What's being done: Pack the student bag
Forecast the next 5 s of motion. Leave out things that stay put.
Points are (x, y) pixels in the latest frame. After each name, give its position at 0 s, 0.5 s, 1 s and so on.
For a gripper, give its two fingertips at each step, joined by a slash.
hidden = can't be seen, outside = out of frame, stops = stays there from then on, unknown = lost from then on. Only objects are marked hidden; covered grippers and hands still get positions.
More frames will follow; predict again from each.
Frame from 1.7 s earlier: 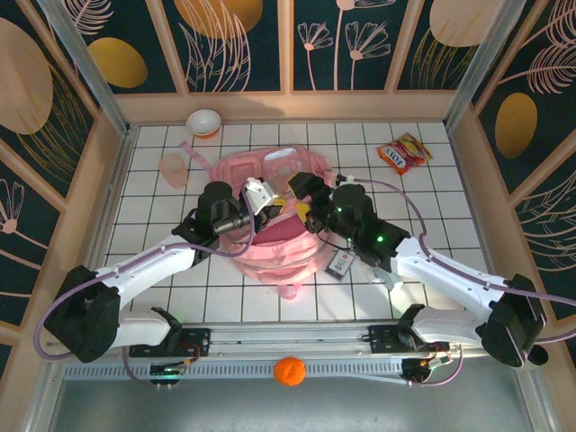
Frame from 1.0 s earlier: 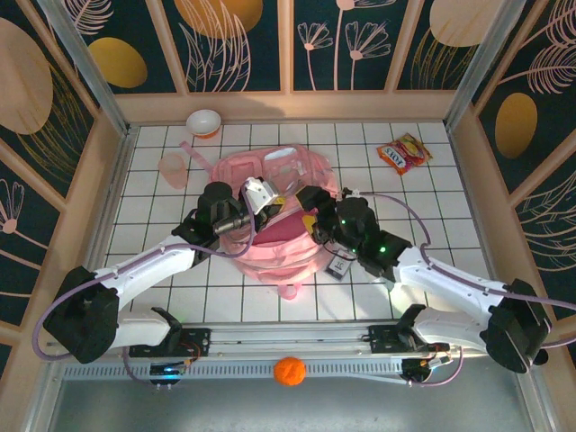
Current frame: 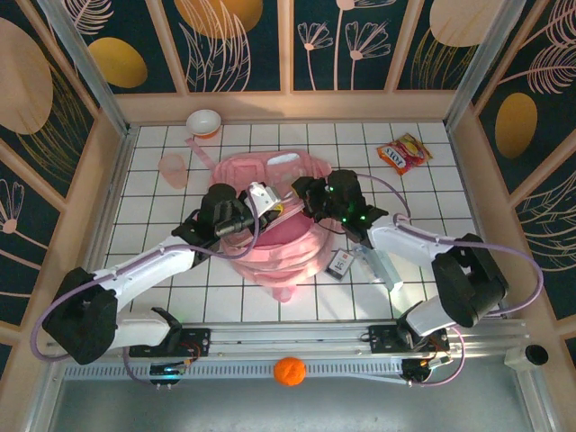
pink backpack: (275, 217) (272, 214) (269, 210) (268, 207) (275, 202) (275, 204) (275, 203) (283, 203) stops
robot's left gripper: (280, 202)/(280, 203) (271, 183)/(280, 193) (236, 200)/(257, 216) (245, 215)/(265, 237) (259, 212)/(264, 218) (260, 207)/(260, 208) (258, 202)/(267, 211) (233, 209)/(253, 226) (229, 214)/(252, 228) (239, 213)/(255, 221) (253, 219)/(255, 220)
robot's right gripper: (292, 187)/(295, 197) (295, 193)/(297, 196) (295, 191)/(297, 194) (294, 186)/(295, 189) (293, 179)/(295, 182) (279, 180)/(284, 193) (280, 191)/(281, 194) (287, 183)/(288, 185) (283, 172)/(284, 175) stops

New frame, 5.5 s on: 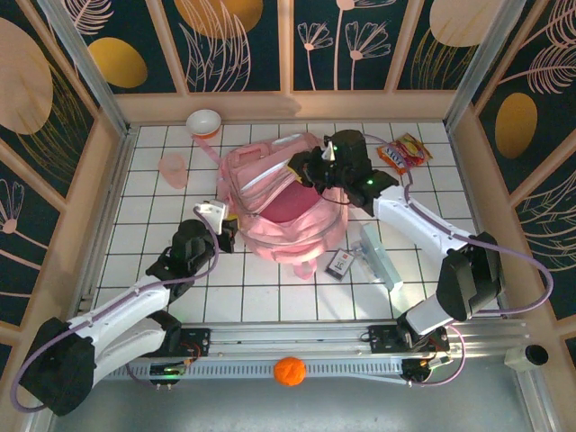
pink backpack: (284, 198) (285, 198) (285, 196) (285, 197) (285, 196) (284, 193) (284, 191) (292, 193) (279, 196) (267, 198) (262, 200)
robot's left gripper: (234, 216)/(234, 216) (237, 210)/(253, 222) (252, 217)/(266, 229) (259, 220)/(263, 225) (254, 214)/(254, 215) (228, 200)/(228, 200) (219, 173)/(221, 174) (196, 161)/(224, 171) (224, 172)/(243, 198) (242, 178)/(246, 183) (236, 177)/(238, 180)
robot's right gripper: (286, 165)/(288, 168) (287, 164)/(288, 166) (286, 164)/(287, 167) (286, 163)/(288, 166) (287, 162)/(289, 165) (291, 157)/(292, 160) (293, 147)/(295, 150) (298, 151)/(298, 153) (272, 161)/(273, 164) (267, 165)/(269, 170) (316, 175)/(342, 192)

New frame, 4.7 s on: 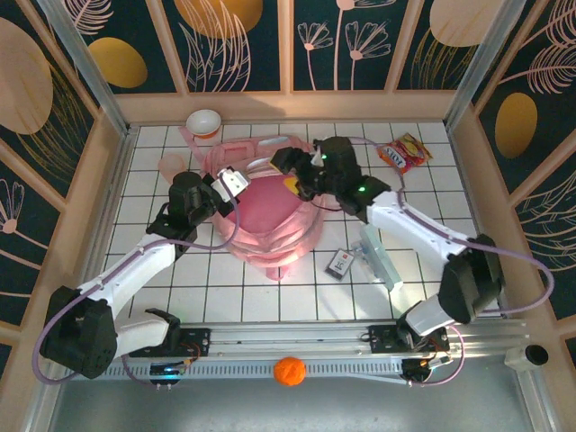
long light-blue pencil case: (381, 258) (381, 258) (381, 255) (381, 240) (371, 225) (332, 209) (289, 205) (269, 198) (259, 183) stops
robot's right gripper: (271, 162)/(284, 181) (339, 214)/(371, 224) (365, 246)/(386, 250) (375, 238)/(386, 239) (378, 206)/(387, 209) (346, 195)/(351, 198) (301, 199)/(304, 203) (285, 199)/(287, 205) (271, 180)/(273, 185) (272, 172)/(276, 185) (271, 180)/(279, 197)

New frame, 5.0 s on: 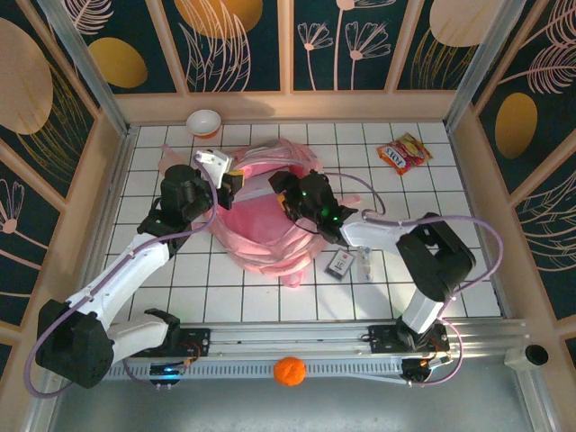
small clear plastic stationery pack: (364, 260) (364, 260) (364, 260) (364, 260) (357, 254) (321, 223) (287, 211) (273, 209) (273, 205) (266, 203) hidden
robot's left gripper: (238, 169)/(240, 170) (237, 169)/(240, 170) (237, 170)/(239, 171) (237, 170)/(239, 171) (236, 171)/(238, 172) (236, 171)/(239, 172) (239, 172)/(241, 173) (239, 171)/(241, 172) (241, 170)/(244, 171) (241, 170)/(244, 171) (251, 180)/(252, 182)
robot's right gripper: (271, 180)/(279, 197) (308, 194)/(325, 207) (349, 258)/(370, 267) (357, 270)/(373, 273) (362, 267)/(373, 269) (331, 221)/(341, 227) (268, 215)/(275, 223) (262, 207)/(268, 217) (263, 200)/(268, 214) (261, 194)/(266, 210) (280, 174)/(288, 186)

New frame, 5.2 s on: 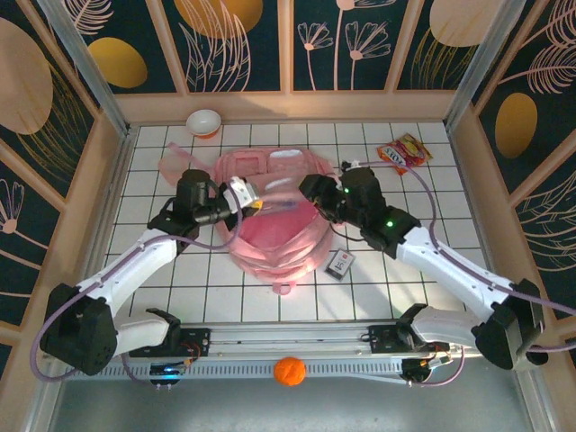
pink backpack: (276, 212) (281, 210) (286, 211) (290, 213) (291, 213) (292, 213) (292, 213) (294, 206) stops
small black-and-white box: (339, 264) (341, 264) (346, 265) (350, 266) stops
robot's left gripper: (259, 199)/(260, 201) (273, 242)/(273, 244) (283, 242)/(283, 248) (244, 193)/(258, 220) (223, 193)/(232, 215) (221, 190)/(227, 213) (205, 189)/(216, 212) (211, 190)/(221, 212) (231, 189)/(236, 211) (241, 190)/(244, 207) (243, 200)/(244, 206)
robot's right gripper: (300, 184)/(309, 194) (328, 193)/(337, 204) (333, 199)/(343, 211) (325, 197)/(338, 205) (312, 211)/(326, 216) (283, 236)/(299, 228) (284, 246)/(293, 229) (290, 225)/(290, 225) (292, 213)/(292, 213) stops

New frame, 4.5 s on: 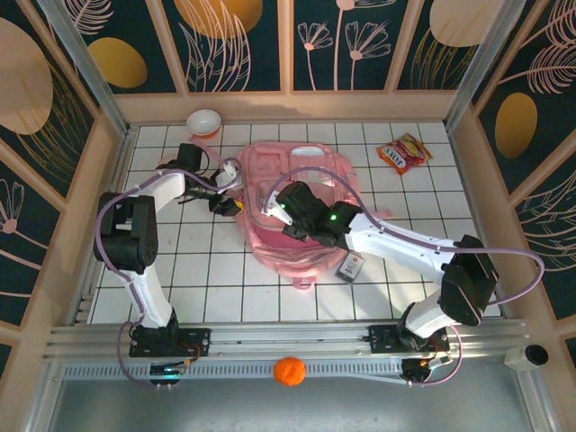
robot's left gripper: (241, 190)/(244, 207) (243, 200)/(244, 206) (242, 200)/(243, 206) (242, 198)/(244, 206) (236, 202)/(239, 209) (238, 204)/(241, 210) (236, 202)/(240, 207) (237, 200)/(241, 206) (234, 194)/(239, 202) (237, 196)/(237, 196) (236, 206)/(236, 207)

